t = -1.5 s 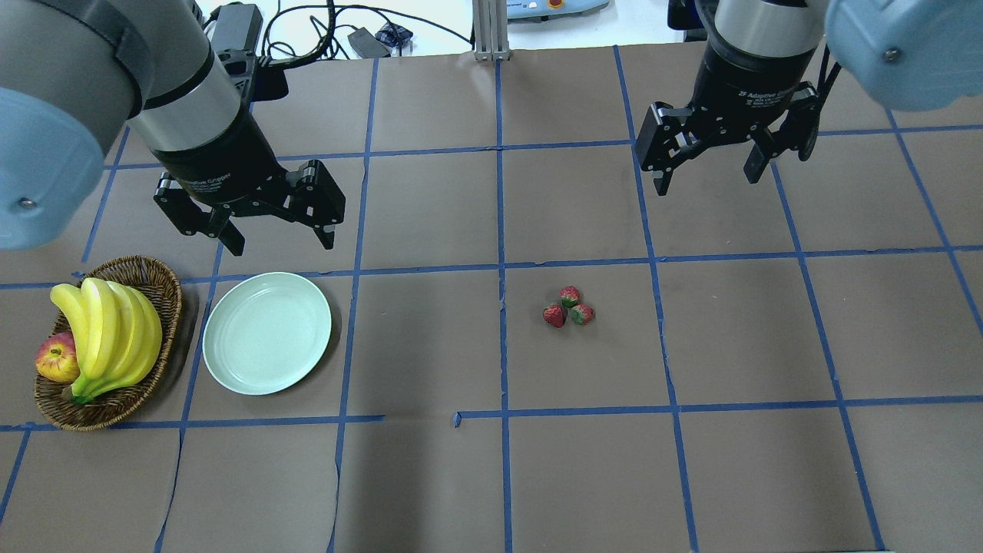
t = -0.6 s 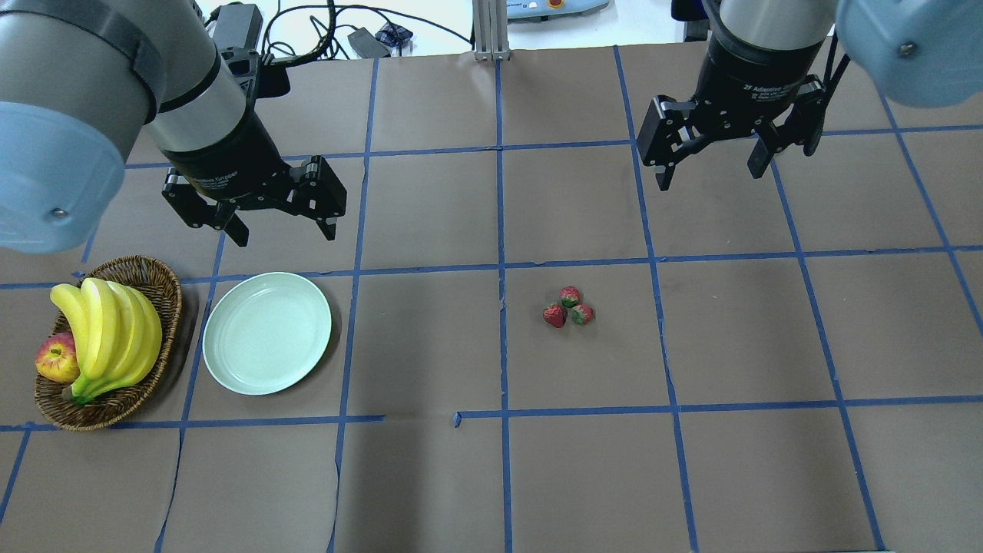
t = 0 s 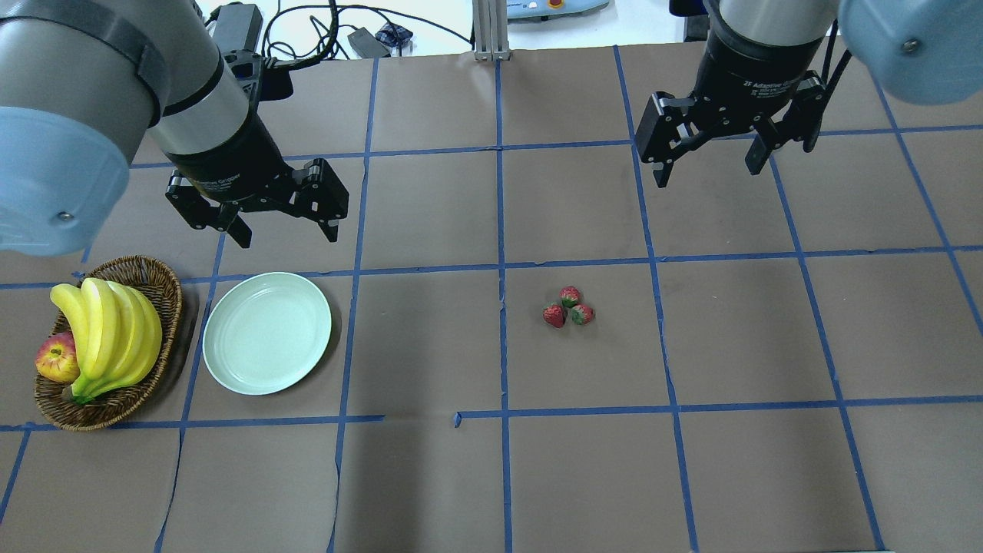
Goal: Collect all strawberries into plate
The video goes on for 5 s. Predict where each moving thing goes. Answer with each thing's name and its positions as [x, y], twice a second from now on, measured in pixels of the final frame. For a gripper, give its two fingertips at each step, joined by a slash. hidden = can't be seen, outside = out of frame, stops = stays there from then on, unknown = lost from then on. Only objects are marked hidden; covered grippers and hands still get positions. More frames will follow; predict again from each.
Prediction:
robot's left gripper: [253, 242]/[332, 235] [256, 249]/[334, 241] [259, 252]/[336, 245] [259, 254]/[337, 247] [261, 259]/[338, 252] [264, 264]/[340, 257] [264, 266]/[341, 259] [264, 267]/[341, 260] [265, 268]/[341, 261] stops
robot's right gripper: [662, 180]/[746, 169] [663, 181]/[747, 169] [669, 187]/[753, 174] [657, 200]/[737, 188] [632, 214]/[705, 207] [598, 231]/[662, 233] [577, 258]/[637, 269] [568, 265]/[624, 279] [559, 269]/[609, 284] [551, 281]/[598, 296] [555, 290]/[592, 301]

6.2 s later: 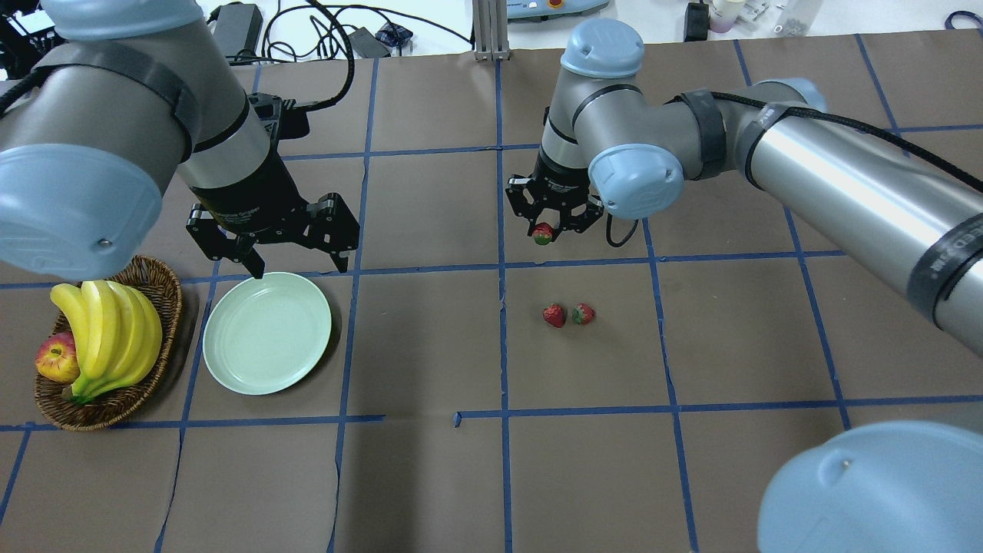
red strawberry: [542, 233] [506, 256] [470, 279] [443, 297] stops
robot's right gripper: [534, 232]/[553, 238] [475, 254]/[494, 259] [442, 282]/[461, 287] [435, 297]/[454, 302] [426, 293]/[467, 302] [448, 268]/[504, 276] [542, 249]/[600, 257] [576, 254]/[626, 282] [580, 274]/[619, 310] [579, 286]/[613, 325] [577, 291]/[609, 330]

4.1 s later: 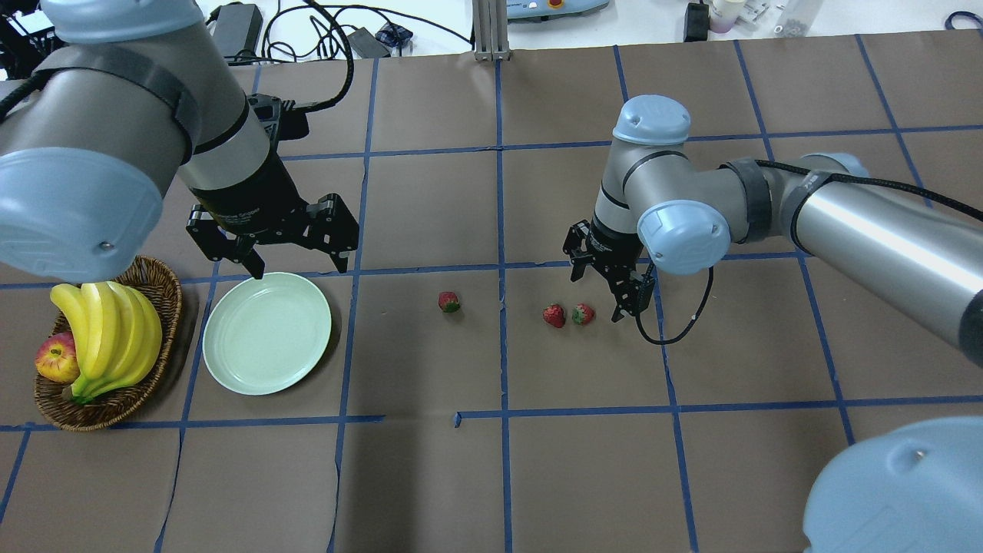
red strawberry: [582, 313] [582, 313] [582, 314] [583, 315] [589, 288] [568, 278] [525, 288] [483, 298] [469, 309] [478, 320] [473, 316]
robot's right gripper: [580, 279]/[617, 316] [578, 287]/[612, 327] [577, 293]/[607, 330] [580, 303]/[599, 326] [591, 290]/[602, 304] [565, 238]/[577, 252] [499, 268]/[512, 282] [466, 289]/[479, 302] [466, 301]/[479, 313] [464, 300]/[486, 322] [463, 278]/[505, 313]

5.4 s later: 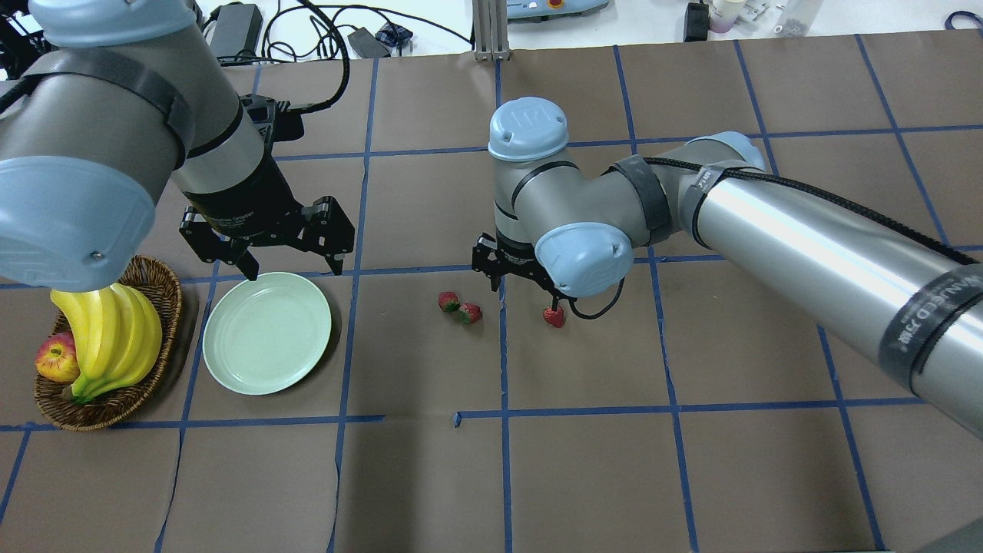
red strawberry: [555, 315] [555, 315] [555, 315] [555, 314] [556, 314] [550, 285] [522, 259] [472, 276] [439, 297] [431, 311] [437, 319]
robot's left gripper: [260, 274]/[337, 268] [261, 275]/[337, 269] [261, 276]/[338, 270] [262, 276]/[338, 270] [262, 277]/[339, 270] [262, 277]/[339, 270] [261, 274]/[338, 268] [259, 270]/[337, 263] [237, 264]/[317, 260] [222, 261]/[304, 258] [222, 261]/[304, 259]
robot's right gripper: [501, 287]/[556, 305] [518, 299]/[576, 296] [528, 313]/[583, 304] [533, 325]/[585, 315] [551, 328]/[568, 325] [548, 299]/[563, 296] [517, 265]/[532, 264] [461, 289]/[476, 288] [432, 310]/[447, 309] [427, 324]/[445, 322] [412, 327]/[453, 323]

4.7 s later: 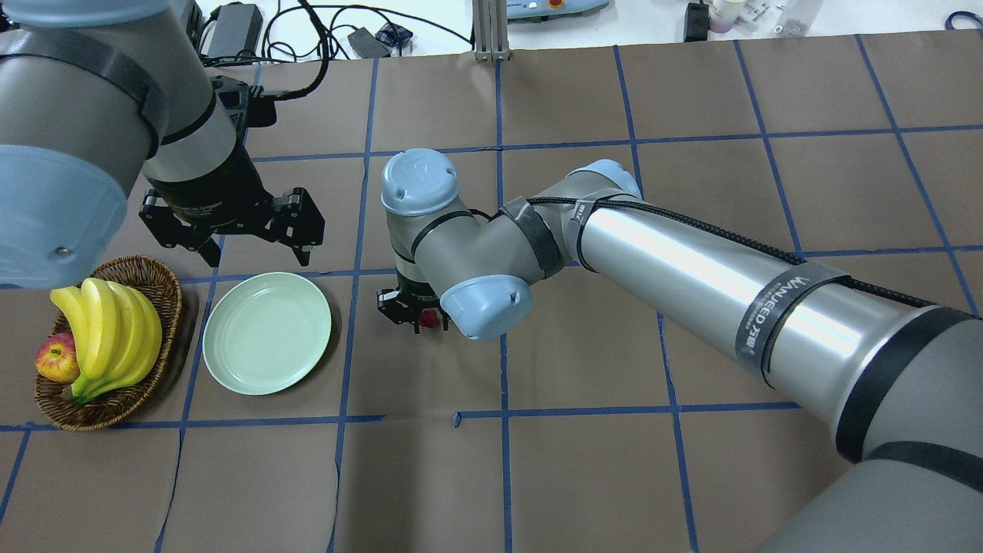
robot's left gripper: [222, 261]/[304, 259] [224, 262]/[305, 259] [231, 266]/[312, 260] [262, 268]/[339, 262] [311, 262]/[381, 256] [346, 264]/[411, 258] [371, 280]/[433, 275] [401, 298]/[458, 285] [410, 315]/[461, 303] [413, 329]/[461, 317] [427, 330]/[451, 325]
robot's right gripper: [422, 328]/[445, 325] [410, 318]/[468, 312] [507, 267]/[570, 258] [624, 229]/[695, 215] [662, 217]/[741, 200] [659, 222]/[741, 208] [641, 231]/[721, 222] [638, 239]/[716, 231] [635, 246]/[711, 238] stops

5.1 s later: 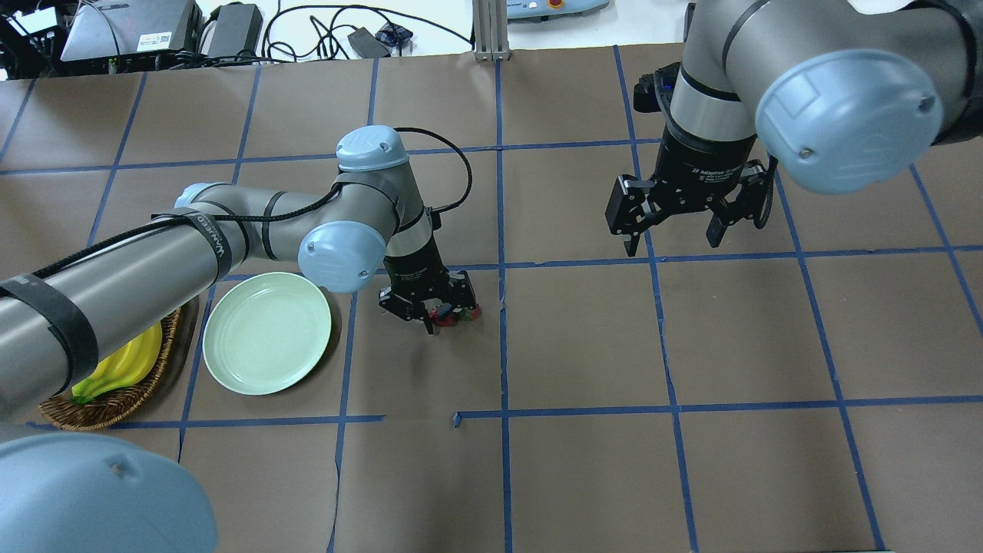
robot's left gripper: [432, 329]/[446, 326] [435, 321]/[436, 321] [429, 318]/[431, 318] [414, 321]/[453, 313] [406, 316]/[461, 304] [414, 318]/[467, 305] [419, 323]/[472, 309] [419, 324]/[471, 311] [417, 325]/[469, 312] [416, 330]/[468, 317] [430, 331]/[459, 324]

